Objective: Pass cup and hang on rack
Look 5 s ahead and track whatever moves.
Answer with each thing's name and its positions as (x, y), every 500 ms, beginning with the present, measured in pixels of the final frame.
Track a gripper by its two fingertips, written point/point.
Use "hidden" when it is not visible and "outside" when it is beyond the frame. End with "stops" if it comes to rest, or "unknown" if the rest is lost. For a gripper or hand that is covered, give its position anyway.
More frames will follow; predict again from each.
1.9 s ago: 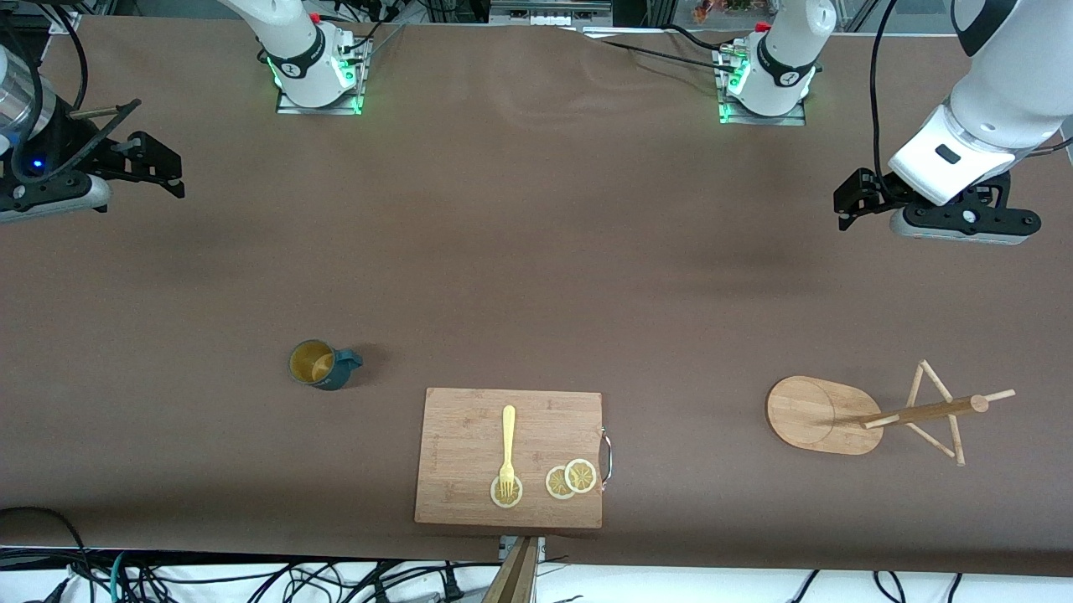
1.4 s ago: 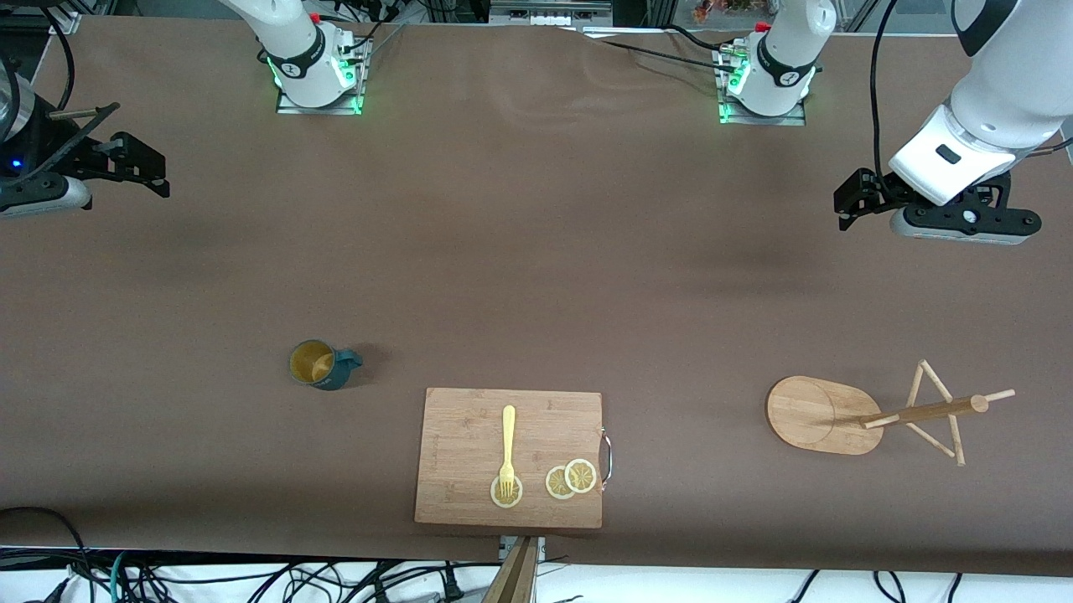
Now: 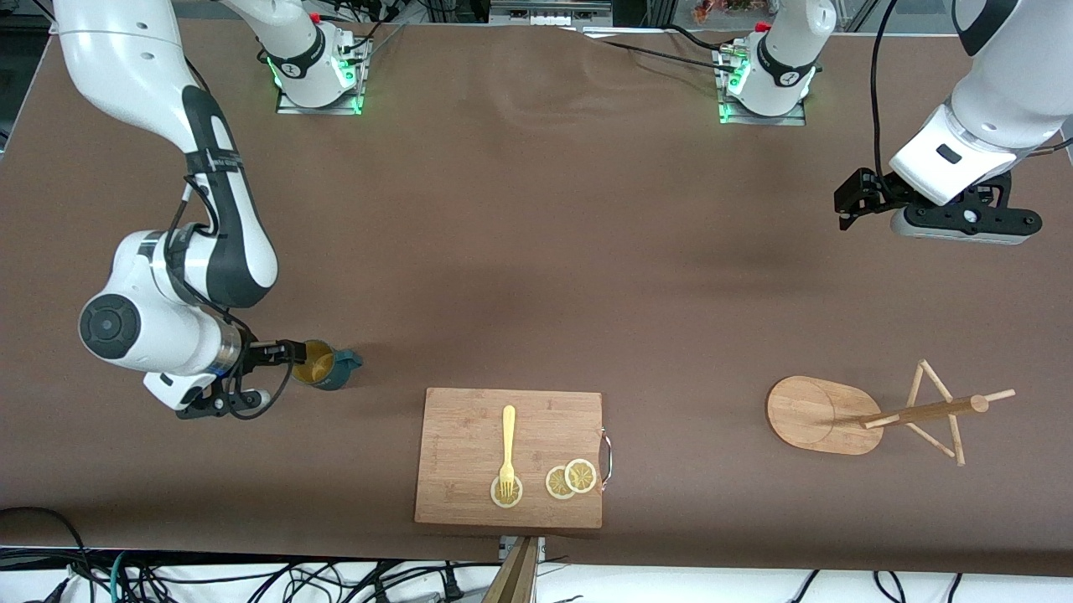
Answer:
teal cup with yellow inside: (324, 365) (334, 366) (344, 366) (414, 353) (532, 325) (604, 290) stops
robot's left gripper: (844, 224)/(912, 230) (844, 224)/(912, 230) (844, 224)/(912, 230) (844, 224)/(913, 230) (844, 224)/(913, 230) (840, 223)/(908, 230) (839, 223)/(906, 230) (836, 222)/(902, 229) (835, 222)/(902, 229) (831, 215)/(896, 223) (799, 186)/(856, 205)
robot's right gripper: (250, 366)/(298, 358) (261, 373)/(305, 367) (305, 368)/(313, 367) (383, 362)/(386, 362) (504, 327)/(506, 327) (575, 291)/(577, 291) (585, 287)/(587, 288) (585, 288)/(587, 288) (581, 287)/(592, 288) (577, 285)/(595, 287) (519, 260)/(560, 266)

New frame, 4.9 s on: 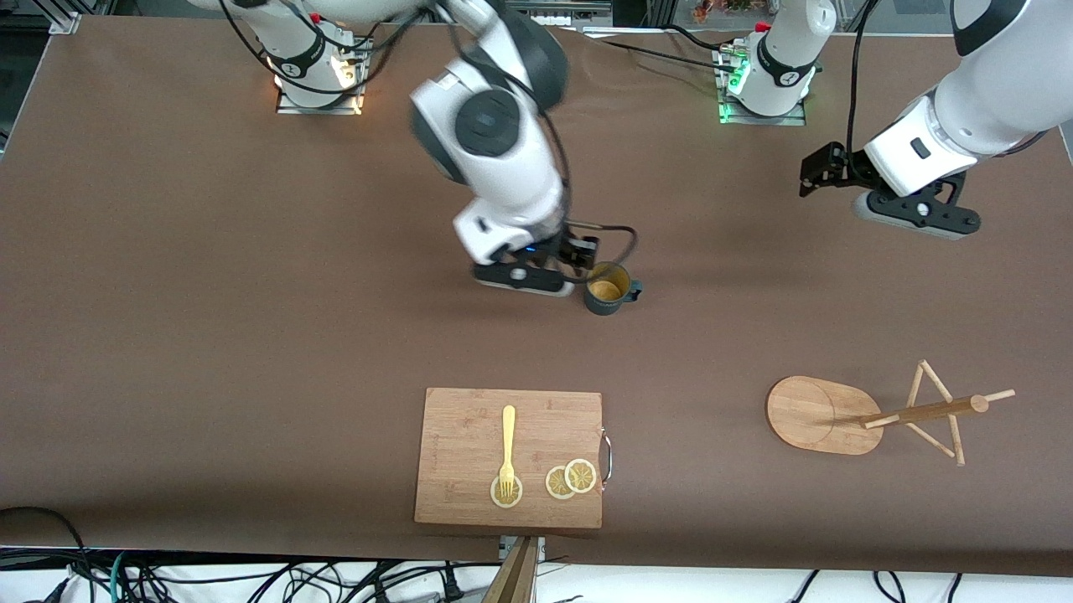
teal cup with yellow inside: (610, 288) (610, 288) (610, 288) (610, 288) (610, 288) (610, 289) (609, 291) (631, 289) (688, 283) (746, 270) (816, 277)
robot's left gripper: (804, 191)/(864, 206) (761, 194)/(796, 235) (712, 248)/(724, 294) (657, 264)/(655, 310) (639, 261)/(637, 305) (629, 268)/(627, 304) (624, 283)/(624, 293) (636, 277)/(636, 287) (700, 262)/(699, 272) (758, 244)/(756, 253) (834, 248)/(831, 254)
robot's right gripper: (543, 266)/(578, 271) (243, 237)/(308, 242) (109, 261)/(174, 262) (133, 290)/(194, 293) (162, 281)/(225, 278) (133, 216)/(196, 211) (131, 214)/(195, 209) (110, 206)/(178, 202) stops

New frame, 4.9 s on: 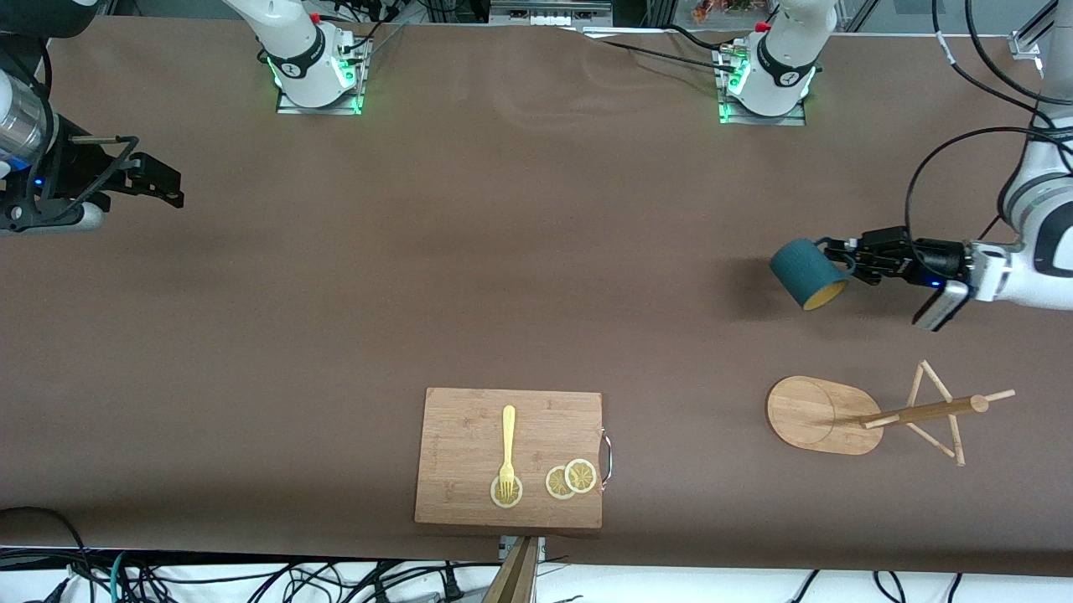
teal cup with yellow inside: (810, 273) (853, 301) (877, 321) (898, 339) (911, 349) (918, 354) (923, 360) (920, 369) (912, 373) stops
robot's left gripper: (825, 245)/(822, 252) (869, 270)/(865, 273) (904, 294)/(898, 294) (918, 310)/(912, 308) (933, 322)/(927, 320) (946, 327)/(938, 325) (949, 332)/(940, 330) (956, 335)/(940, 331) (993, 326)/(954, 321) (972, 284)/(960, 286) (902, 237)/(949, 253)

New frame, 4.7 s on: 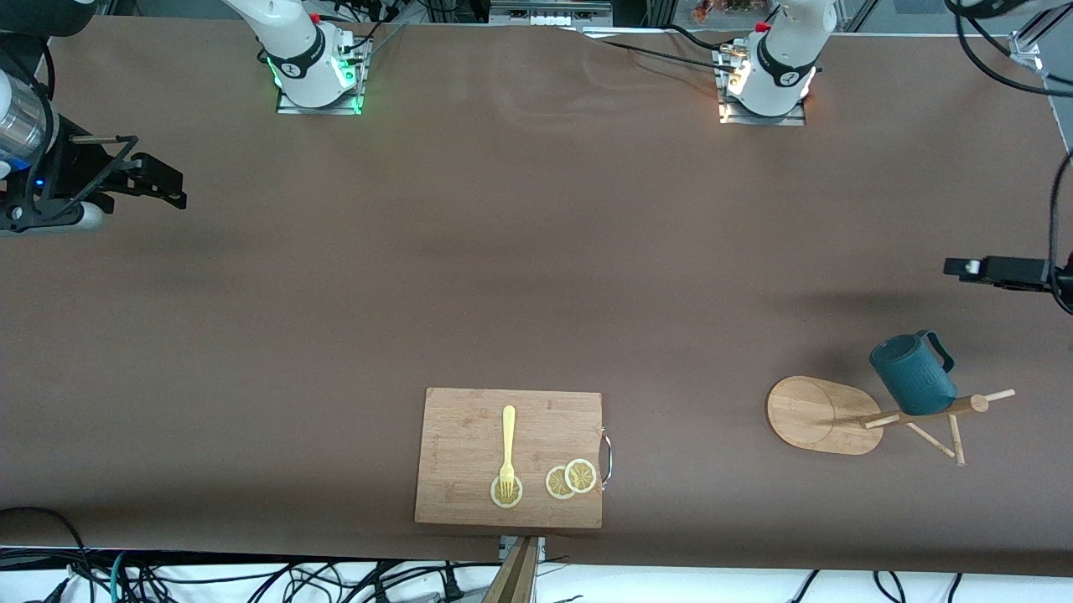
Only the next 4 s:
robot's left gripper: (946, 266)/(959, 273) (866, 223)/(927, 242) (832, 233)/(901, 250) (857, 233)/(926, 243) (847, 214)/(912, 221) stops

